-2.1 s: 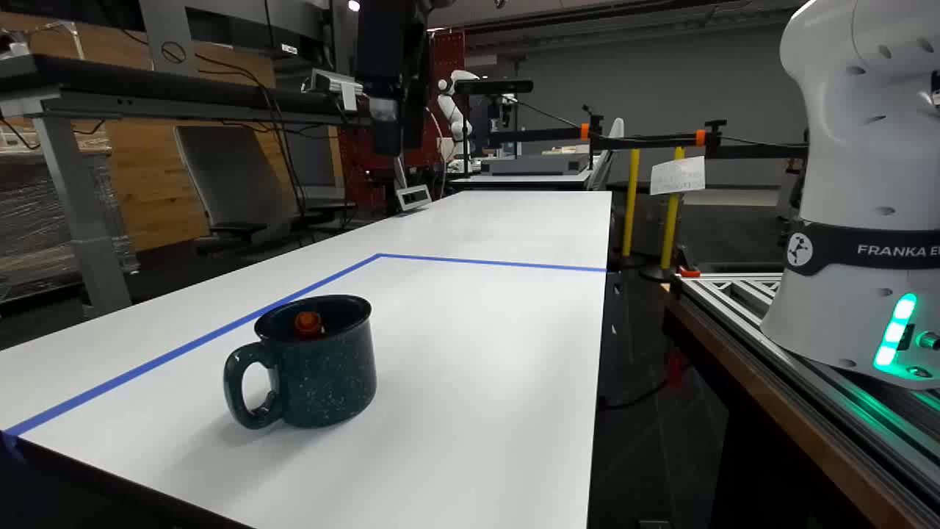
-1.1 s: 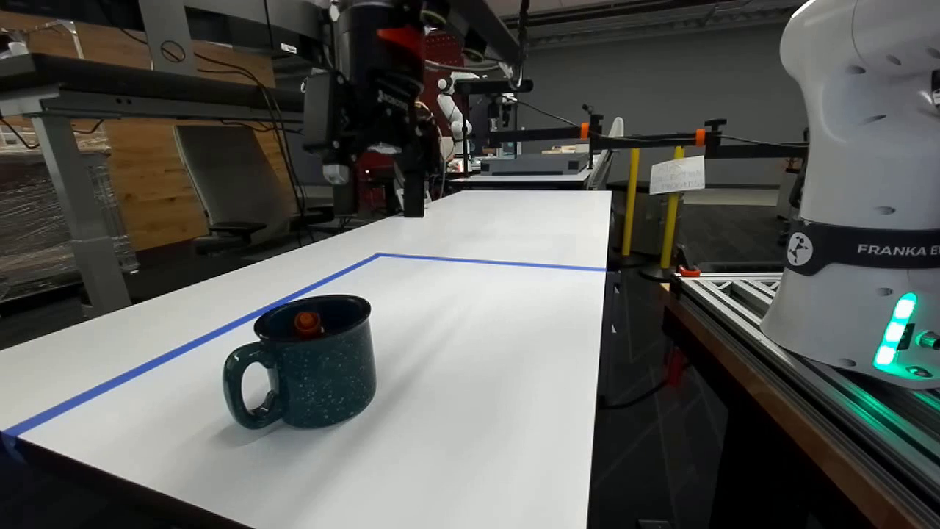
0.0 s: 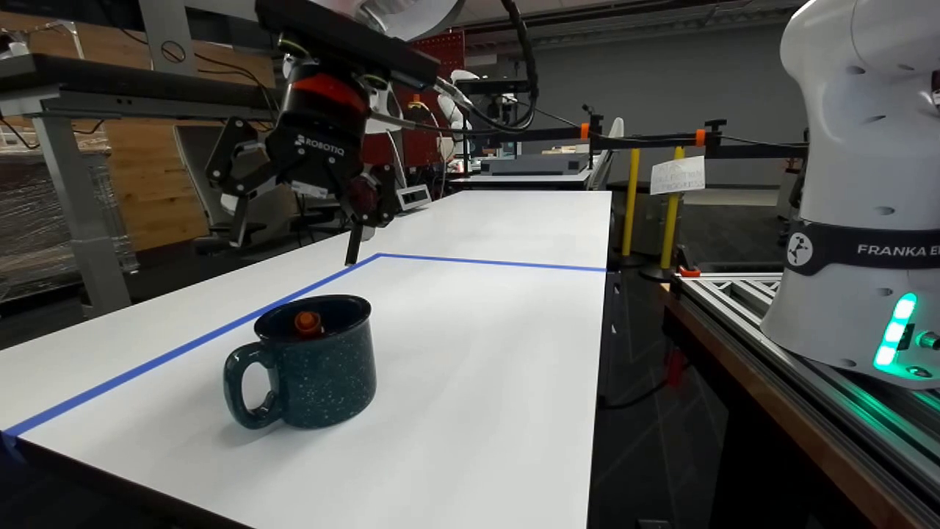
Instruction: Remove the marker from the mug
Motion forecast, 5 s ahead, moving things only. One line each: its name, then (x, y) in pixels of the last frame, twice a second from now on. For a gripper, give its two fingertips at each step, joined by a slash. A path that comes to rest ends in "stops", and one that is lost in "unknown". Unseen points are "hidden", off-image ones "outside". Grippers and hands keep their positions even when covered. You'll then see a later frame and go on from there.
marker with orange-red cap: (313, 347) (313, 347) (313, 347) (313, 347) (313, 347) (313, 347) (313, 347) (311, 347) (299, 323) (298, 246) (328, 228)
gripper: (349, 264)/(244, 246) (361, 261)/(256, 249) (362, 286)/(281, 282) (342, 298)/(292, 296) (342, 309)/(298, 308) (333, 313)/(295, 311) (331, 323)/(297, 322) (326, 334)/(304, 333) (312, 314)/(289, 312) (309, 230)/(287, 226) (324, 201)/(306, 194)

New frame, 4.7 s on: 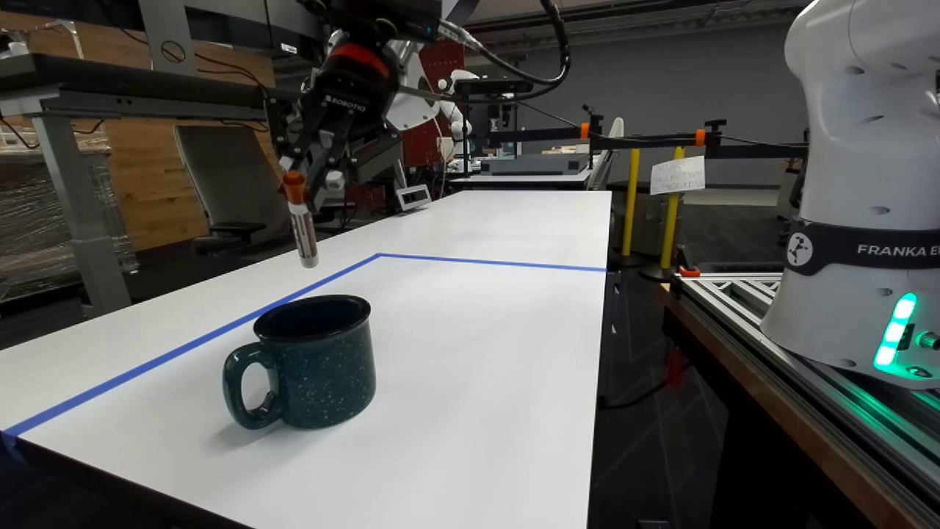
marker with orange-red cap: (301, 219) (342, 233) (380, 252) (404, 287) (408, 312) (402, 324) (396, 331) (390, 331) (383, 332) stops
gripper: (313, 209)/(292, 203) (339, 214)/(322, 207) (388, 255)/(374, 250) (414, 296)/(401, 293) (416, 322)/(403, 319) (415, 335)/(394, 332) (432, 319)/(374, 310) (440, 262)/(373, 255) (440, 197)/(378, 194) (430, 142)/(383, 138) (427, 135)/(384, 129)

